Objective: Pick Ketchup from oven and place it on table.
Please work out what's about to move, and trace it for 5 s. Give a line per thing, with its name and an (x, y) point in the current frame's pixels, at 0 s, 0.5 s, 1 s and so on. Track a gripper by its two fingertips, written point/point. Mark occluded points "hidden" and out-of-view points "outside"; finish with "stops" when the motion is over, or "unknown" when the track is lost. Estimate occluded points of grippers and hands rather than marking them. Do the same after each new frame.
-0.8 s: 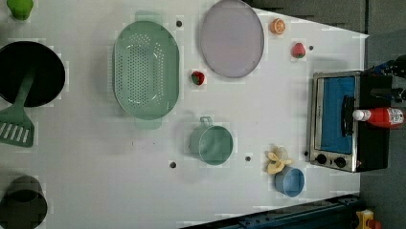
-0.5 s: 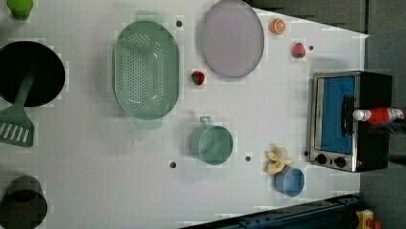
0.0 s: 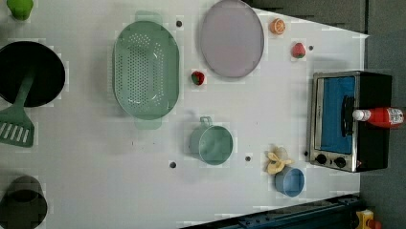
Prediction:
red ketchup bottle: (381, 116) (381, 116) (381, 116) (382, 117) (383, 117) (385, 115) (389, 110) (394, 110) (399, 115) (359, 96) (299, 114)
black robot gripper: outside outside outside outside (388, 104)/(390, 130) (391, 102)/(393, 126) (397, 96)/(400, 120) (401, 92)/(404, 115) outside (362, 75)/(377, 97) (296, 94)/(314, 111)

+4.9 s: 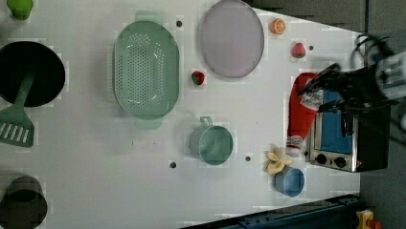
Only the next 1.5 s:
red ketchup bottle: (303, 112) (288, 119) (273, 126) (260, 132)
black robot gripper: (299, 93)/(317, 109) (287, 98)/(304, 117) (276, 104)/(290, 125) (266, 109)/(278, 132)

